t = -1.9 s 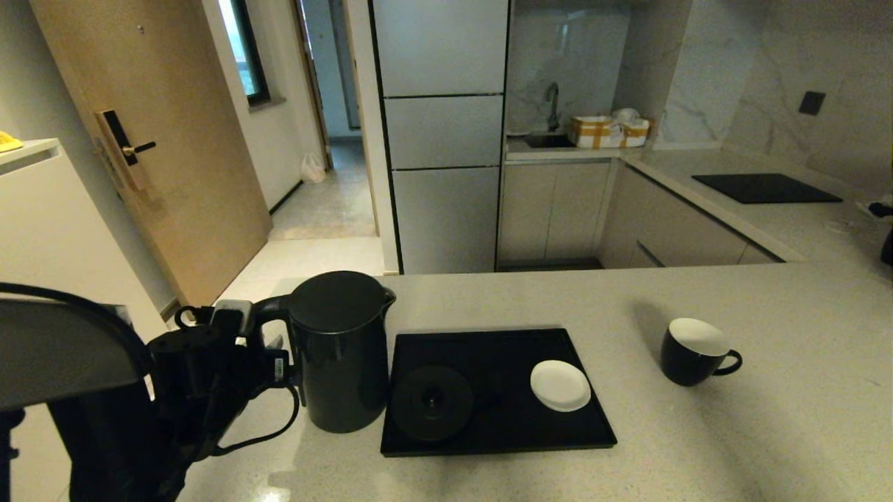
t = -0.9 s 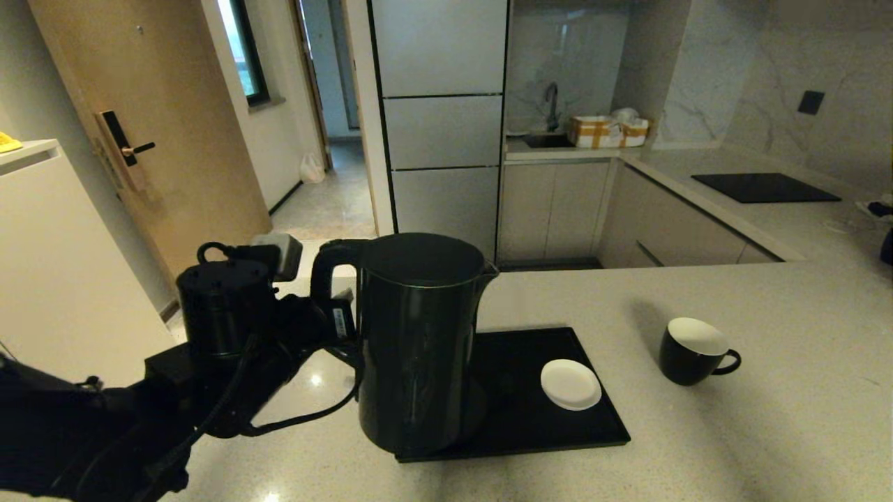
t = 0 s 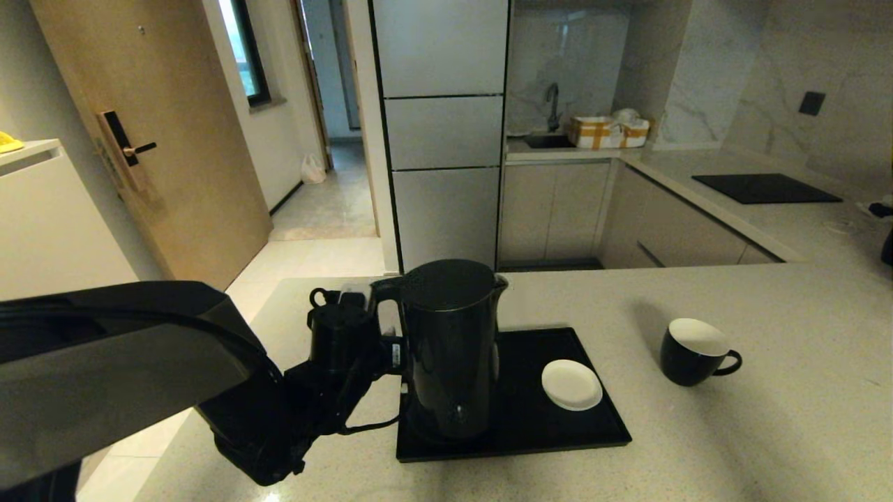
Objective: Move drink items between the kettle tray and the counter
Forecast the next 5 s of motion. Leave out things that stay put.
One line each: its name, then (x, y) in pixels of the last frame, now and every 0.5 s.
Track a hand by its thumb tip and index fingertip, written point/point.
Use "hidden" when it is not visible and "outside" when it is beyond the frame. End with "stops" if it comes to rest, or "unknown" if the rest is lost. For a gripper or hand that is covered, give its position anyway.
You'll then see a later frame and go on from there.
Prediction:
black electric kettle: (446, 347) (449, 347) (449, 347) (452, 348) (456, 348) (459, 349) (458, 349) (441, 343) (448, 344) (456, 345) (465, 346)
robot's left gripper: (384, 337) (379, 328) (377, 316) (377, 329) (392, 346) (390, 352) (386, 353) (376, 364) (387, 348) (380, 341) (317, 334)

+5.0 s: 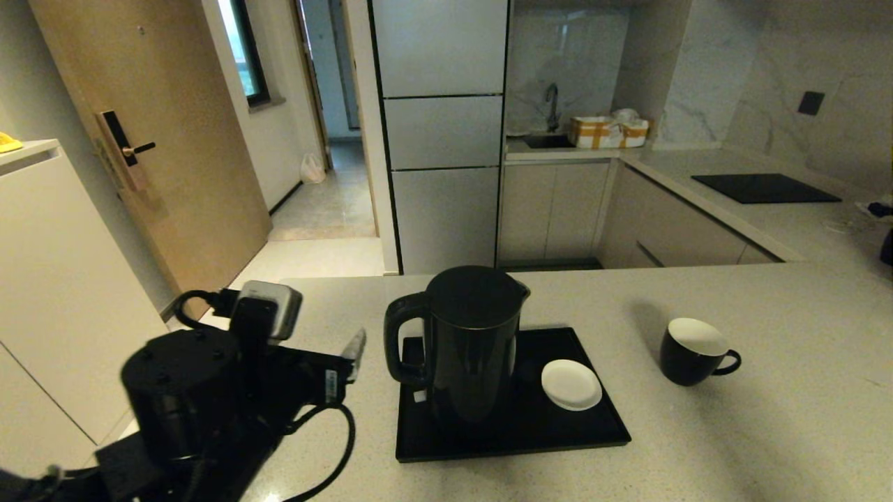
robot's left gripper: (317, 334) (50, 302) outside outside outside stops
robot's right gripper: outside outside outside outside outside outside outside outside (771, 377) (730, 380) (710, 372)

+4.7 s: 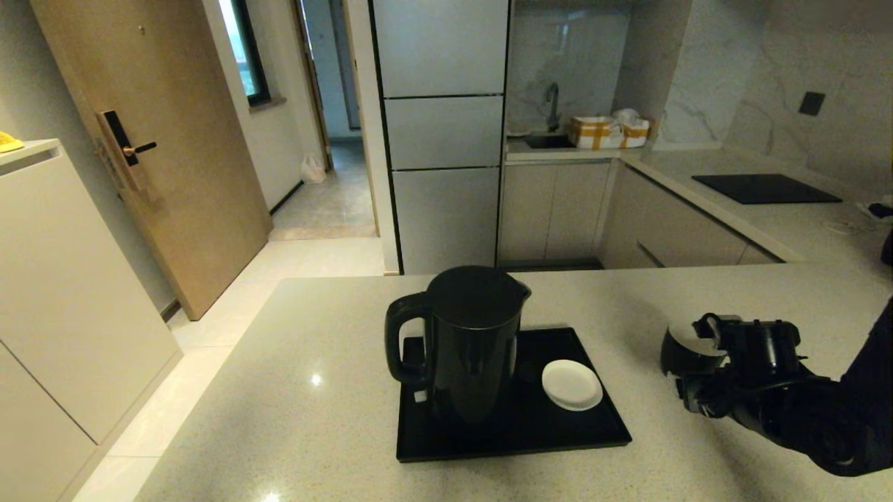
black mug with white interior: (695, 351) (695, 351) (695, 351) (694, 351) (691, 351) (689, 350) (668, 342) (638, 330) (608, 318) (591, 344) (576, 367)
passerby's hand: outside (332, 106)/(331, 113) (308, 88)/(311, 95) (268, 73)/(277, 79) (233, 80)/(245, 85) (199, 87)/(213, 90) outside outside outside outside outside
robot's right gripper: (714, 382) (708, 368) (700, 353) (682, 348) (675, 345) (674, 344) (673, 345) (665, 329) (609, 330) (579, 356) (583, 381)

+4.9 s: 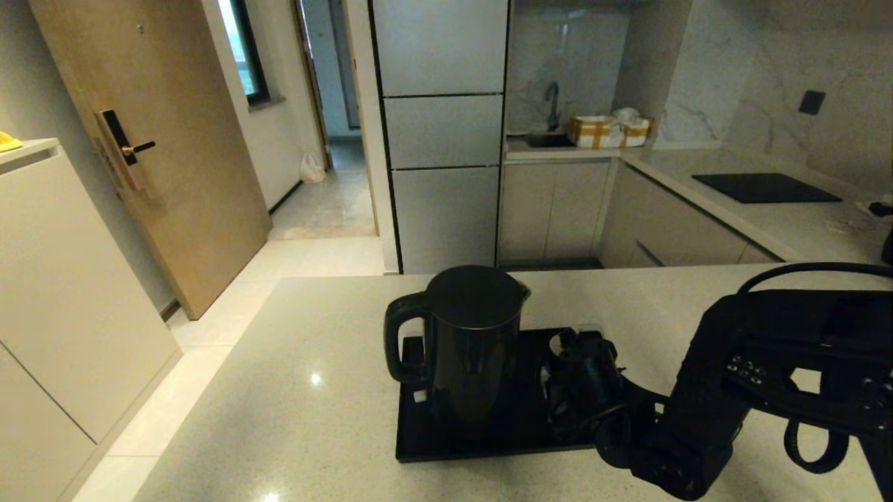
robot's right gripper: (583, 379) (586, 387) (588, 385) (589, 387) (591, 391) (608, 394) (714, 343) outside outside outside outside

